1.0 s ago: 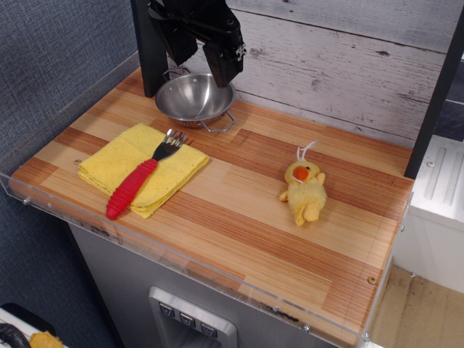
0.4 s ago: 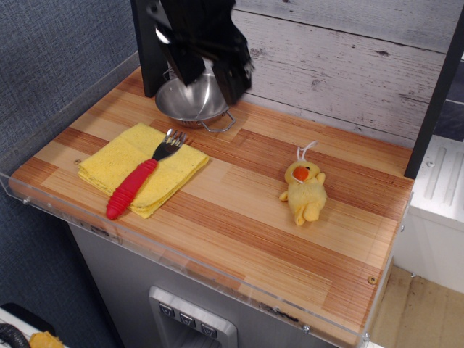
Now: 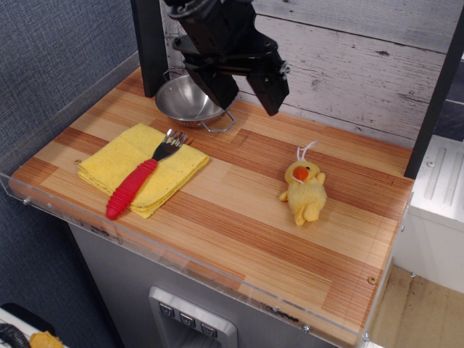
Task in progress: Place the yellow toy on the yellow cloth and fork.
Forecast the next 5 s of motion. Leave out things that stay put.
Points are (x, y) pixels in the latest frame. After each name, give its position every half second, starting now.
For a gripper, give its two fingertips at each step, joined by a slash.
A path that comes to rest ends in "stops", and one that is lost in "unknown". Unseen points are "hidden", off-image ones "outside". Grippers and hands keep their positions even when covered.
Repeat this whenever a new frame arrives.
yellow plush duck: (304, 192) (304, 192) (304, 192) (304, 192) (301, 185) (297, 177) (287, 167) (263, 146) (238, 125) (180, 141) (159, 165)
black robot gripper: (226, 108)/(273, 114) (256, 126)/(311, 130) (270, 150)/(323, 161) (272, 166)/(324, 180) (275, 174)/(318, 188) (279, 181)/(310, 194) (274, 174)/(294, 184) (250, 151)/(269, 160) (225, 128)/(243, 136) (167, 143)/(185, 153) (144, 167)/(162, 177)

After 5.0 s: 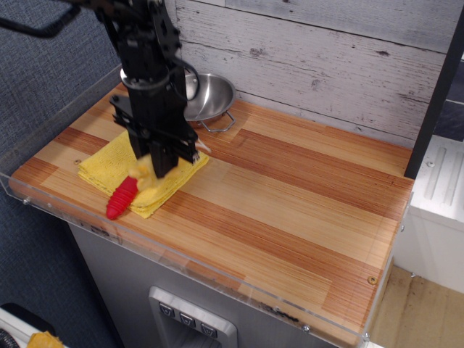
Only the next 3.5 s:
yellow plush duck: (159, 165) (161, 174) stops
black robot gripper: (144, 167)/(162, 177) (146, 177)/(170, 189) (144, 179)/(177, 195) (145, 159)/(183, 182) (148, 108)/(186, 136) (152, 98)/(188, 125) (155, 88)/(191, 114) (157, 80)/(193, 105)

